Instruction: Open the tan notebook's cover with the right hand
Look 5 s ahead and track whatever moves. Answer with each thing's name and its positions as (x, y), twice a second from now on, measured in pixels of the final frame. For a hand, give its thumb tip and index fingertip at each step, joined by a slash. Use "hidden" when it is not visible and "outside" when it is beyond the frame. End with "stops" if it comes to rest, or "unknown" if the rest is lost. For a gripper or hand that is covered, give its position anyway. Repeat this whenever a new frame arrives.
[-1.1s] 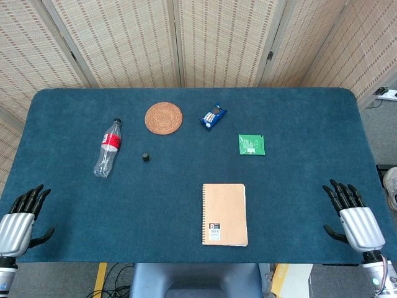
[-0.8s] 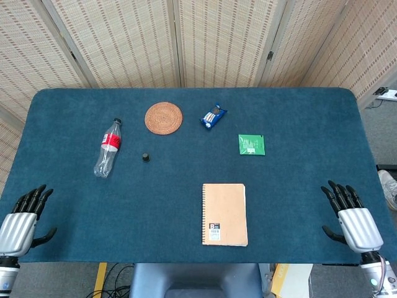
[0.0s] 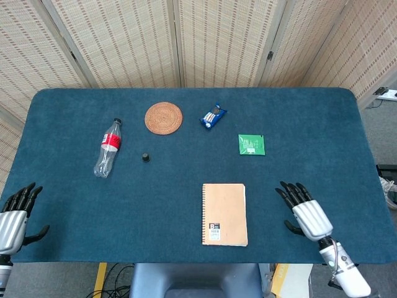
tan spiral notebook: (225, 215) (225, 215) (225, 215) (225, 215) (224, 215) (224, 214) (220, 212) (211, 212) (202, 214) stops
left robot hand: (49, 226)/(42, 187) (43, 224)/(34, 186) (42, 224)/(33, 185) (42, 224)/(33, 186) (42, 224)/(32, 186) (41, 224)/(31, 185) (32, 221)/(17, 183) (18, 217)/(3, 180) (7, 215)/(0, 179) (8, 216)/(0, 179) (19, 218)/(0, 181)
right robot hand: (285, 221)/(276, 189) (258, 217)/(247, 188) (252, 216)/(240, 188) (251, 215)/(239, 186) (248, 214)/(236, 185) (244, 211)/(233, 183) (230, 209)/(217, 180) (204, 206)/(188, 178) (179, 207)/(162, 182) (184, 205)/(168, 181) (208, 194)/(193, 164)

